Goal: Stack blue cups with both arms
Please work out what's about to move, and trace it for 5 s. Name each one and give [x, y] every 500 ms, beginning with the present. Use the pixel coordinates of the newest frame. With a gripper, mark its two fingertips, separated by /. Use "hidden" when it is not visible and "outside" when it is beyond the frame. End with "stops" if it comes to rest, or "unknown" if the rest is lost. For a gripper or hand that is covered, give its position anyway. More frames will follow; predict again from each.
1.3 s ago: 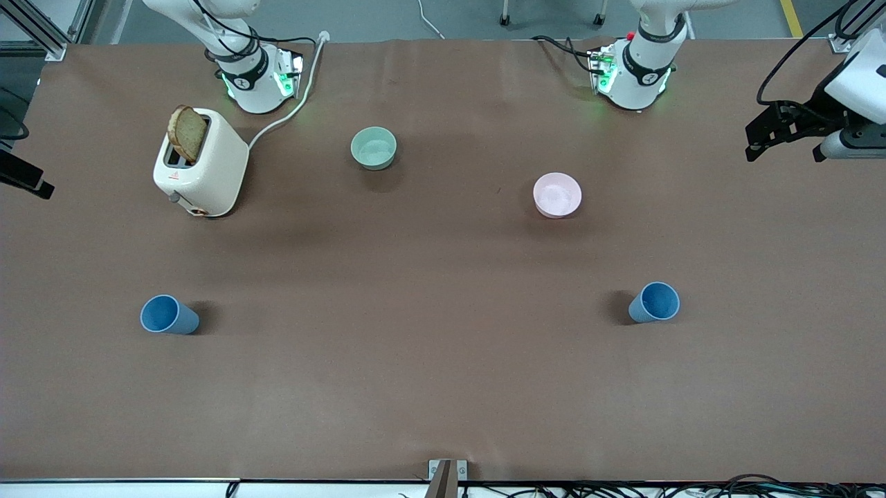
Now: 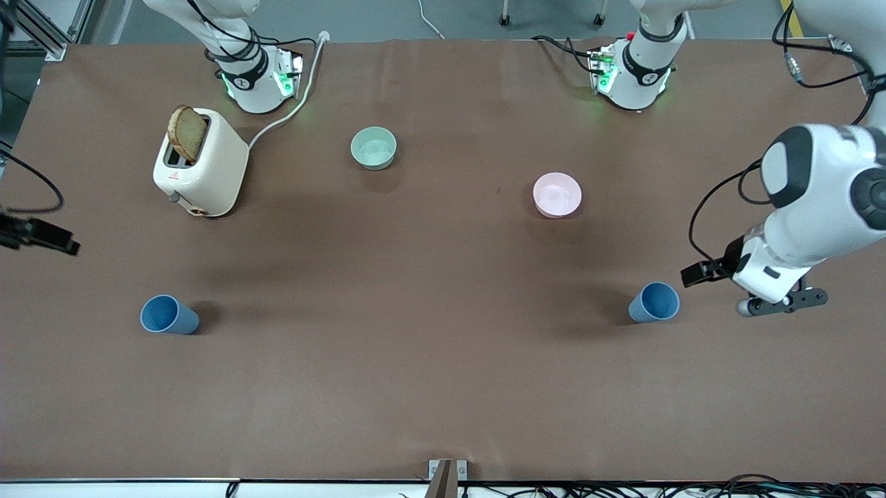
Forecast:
blue cup: [169, 315] [169, 315] [169, 315] [170, 317] [165, 321] [166, 322] [227, 302] [346, 257] [433, 228] [447, 237] [447, 244]
blue cup: [653, 303] [653, 303] [653, 303] [606, 295] [516, 274] [448, 257] stops
robot's left gripper: [686, 285]/[729, 277] [663, 303]/[692, 297] [668, 302]/[676, 300] [650, 301]/[652, 300] [516, 261]/[518, 260] [457, 249]/[459, 249] [452, 263]/[461, 259] [478, 267]/[514, 248] [620, 232]/[665, 206] [694, 194]/[749, 173] [741, 186]/[801, 176]
robot's right gripper: [24, 247]/[77, 253] [78, 309]/[123, 311] [100, 322]/[142, 320] [118, 325]/[154, 324] [142, 327]/[149, 327] [123, 324]/[125, 324] [208, 310]/[210, 310] [349, 261]/[352, 262] [419, 225]/[422, 225] [427, 233]/[430, 234] [430, 237]/[432, 237]

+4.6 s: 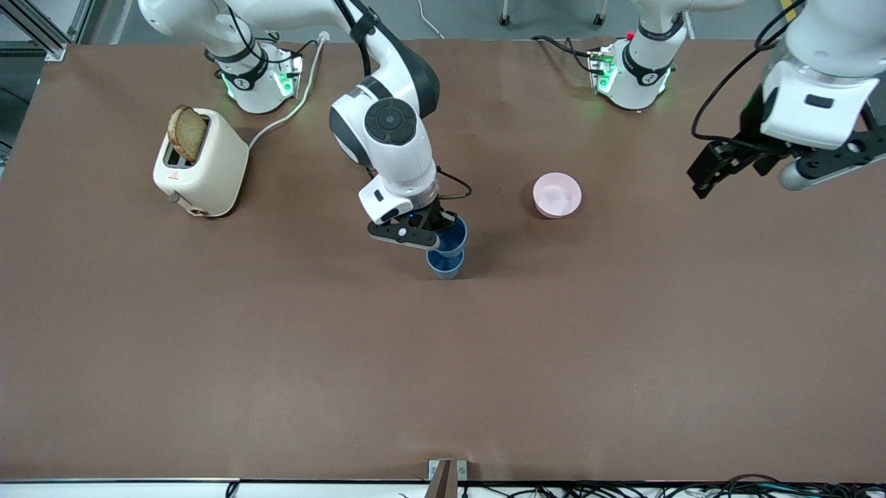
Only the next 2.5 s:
robot's left gripper: [701, 193]/[756, 173] [742, 182]/[803, 173] [741, 159]/[798, 158] [747, 166]/[807, 166] stops
robot's right gripper: [428, 234]/[431, 235] [430, 237]/[432, 237] [425, 237]/[436, 239] [397, 242]/[436, 251] [256, 224]/[302, 241] [102, 199]/[152, 217]

